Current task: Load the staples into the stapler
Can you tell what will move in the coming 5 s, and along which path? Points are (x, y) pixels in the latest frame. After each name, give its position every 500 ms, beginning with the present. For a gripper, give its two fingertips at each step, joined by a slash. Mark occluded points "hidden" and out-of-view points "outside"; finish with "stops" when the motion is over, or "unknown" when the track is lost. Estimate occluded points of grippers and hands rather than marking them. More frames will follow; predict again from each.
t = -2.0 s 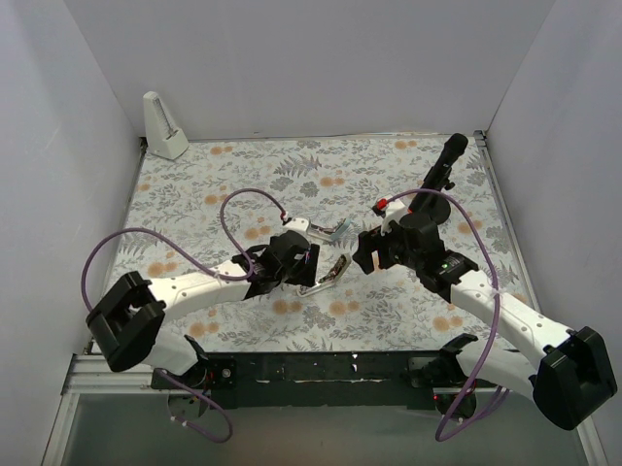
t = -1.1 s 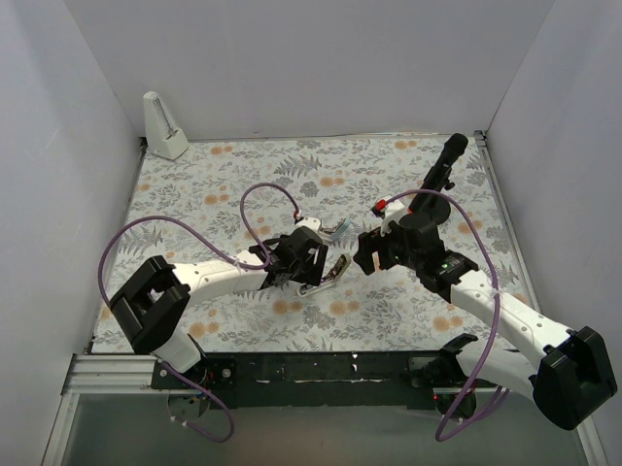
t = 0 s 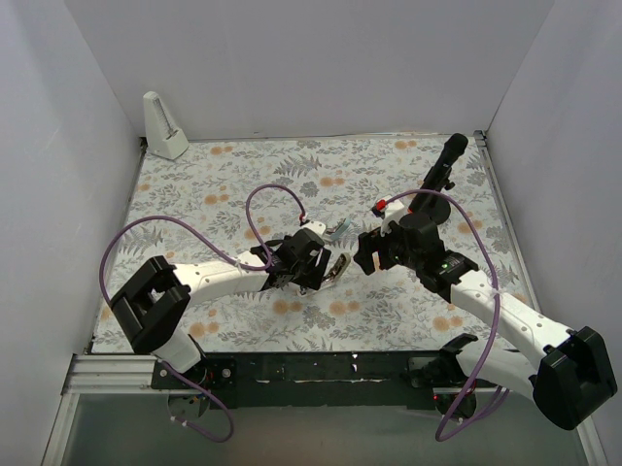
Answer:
beige stapler: (327, 278) (327, 278) (327, 278) (327, 278) (327, 278) (327, 279) (325, 281) (321, 286) (316, 291) (313, 292) (319, 288)
robot's left gripper: (296, 270)/(318, 278) (293, 273)/(314, 281) (289, 263)/(312, 266) (286, 287)/(300, 281) (293, 285)/(303, 279) (298, 291)/(306, 286) (306, 292)/(313, 288) (309, 292)/(316, 288) (307, 289)/(314, 285) (274, 266)/(284, 258) (233, 241)/(252, 229)
robot's right gripper: (354, 256)/(378, 243) (354, 256)/(378, 243) (352, 256)/(373, 243) (343, 261)/(359, 250) (343, 257)/(353, 251) (343, 257)/(348, 254) (340, 257)/(344, 254) (331, 266)/(335, 262) (322, 272)/(326, 268) (311, 287)/(314, 283) (318, 318)/(321, 311)

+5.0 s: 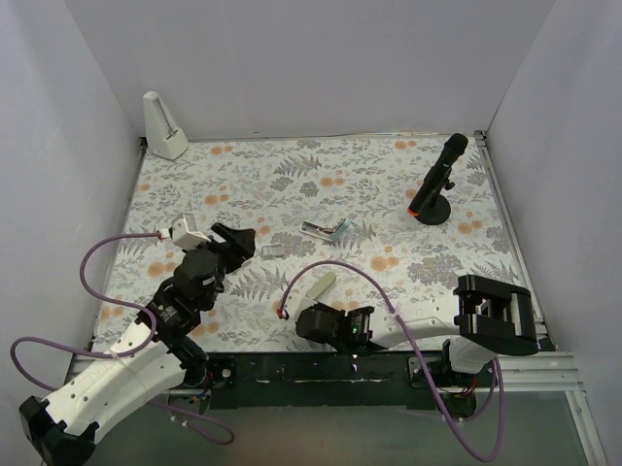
beige stapler: (319, 288) (316, 292) (316, 292) (316, 292) (316, 292) hidden hidden hidden (335, 284) (381, 273) (399, 267)
robot's left gripper: (234, 241)/(252, 229) (207, 231)/(243, 221) (182, 233)/(219, 222) stops
robot's right gripper: (318, 317)/(321, 311) (310, 295)/(319, 277) (313, 300)/(318, 287) (308, 296)/(312, 284) (309, 297)/(313, 287) (311, 297)/(314, 287) (313, 300)/(314, 270) (314, 309)/(309, 282) (321, 290)/(322, 279) (370, 271)/(378, 265) (380, 263)/(399, 253)

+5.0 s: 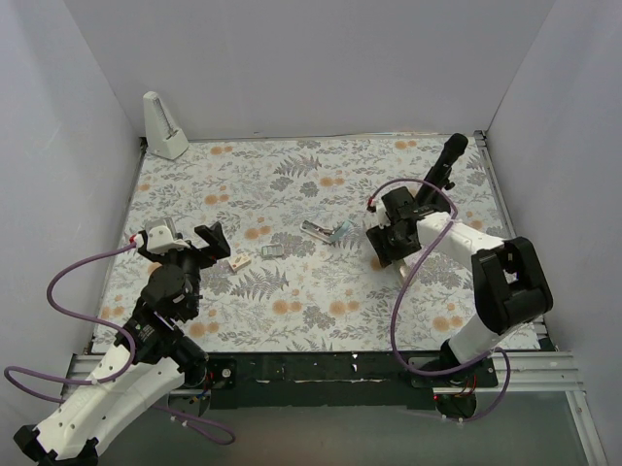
light blue stapler: (327, 230) (327, 230) (327, 230) (324, 233) (325, 269) (327, 277) stops
robot's left gripper: (181, 232)/(218, 221) (181, 233)/(218, 221) (181, 232)/(218, 221) (183, 232)/(221, 222) (202, 234)/(239, 227) (220, 239)/(257, 236) (222, 240)/(259, 238) (225, 242)/(261, 239) (244, 245)/(278, 237) (262, 254)/(278, 250) (266, 252)/(277, 250)
robot's right gripper: (382, 265)/(400, 256) (352, 235)/(370, 221) (337, 232)/(351, 219) (336, 230)/(342, 223) (339, 267)/(342, 257) (346, 274)/(346, 264) (347, 278)/(346, 267) (346, 279)/(345, 258) (349, 235)/(365, 203) (371, 242)/(401, 223) (375, 234)/(407, 218)

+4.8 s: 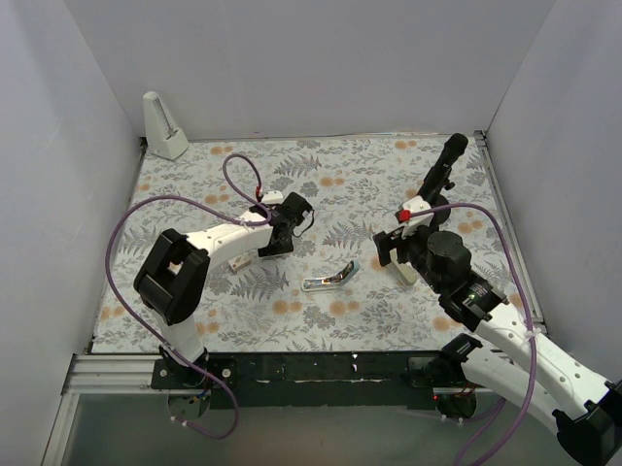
robot's left gripper: (266, 252)/(277, 250) (266, 250)/(276, 248) (268, 249)/(278, 247) (267, 249)/(277, 246) (267, 251)/(278, 248) (270, 250)/(282, 248) (280, 247)/(292, 245) (263, 252)/(273, 248) (263, 250)/(269, 248) stops

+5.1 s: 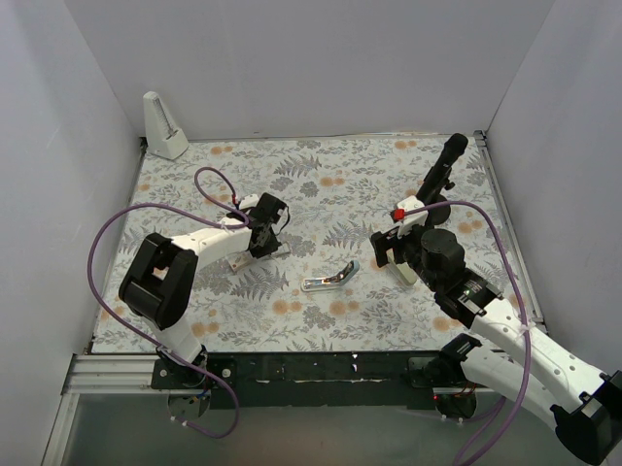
small tray of staples: (279, 250) (279, 250) (274, 253) (272, 258) (275, 261) (279, 263) (275, 264) stops

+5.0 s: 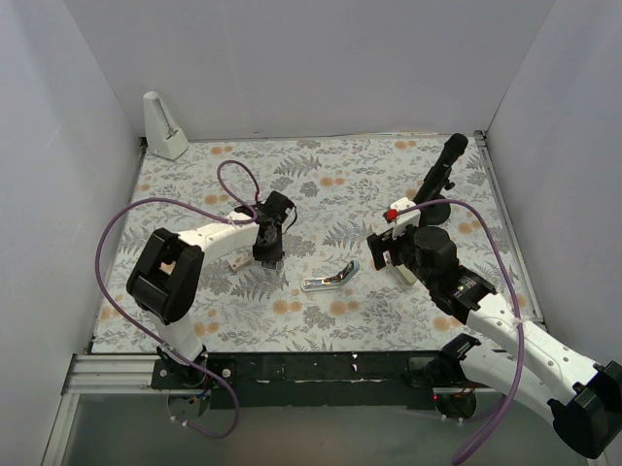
robot's left gripper: (268, 260)/(274, 260) (267, 261)/(273, 261) (267, 262)/(273, 262) (267, 255)/(271, 255) (289, 242)/(293, 242) (320, 260)/(323, 263) (323, 266)/(325, 270) (319, 276)/(321, 280) stops

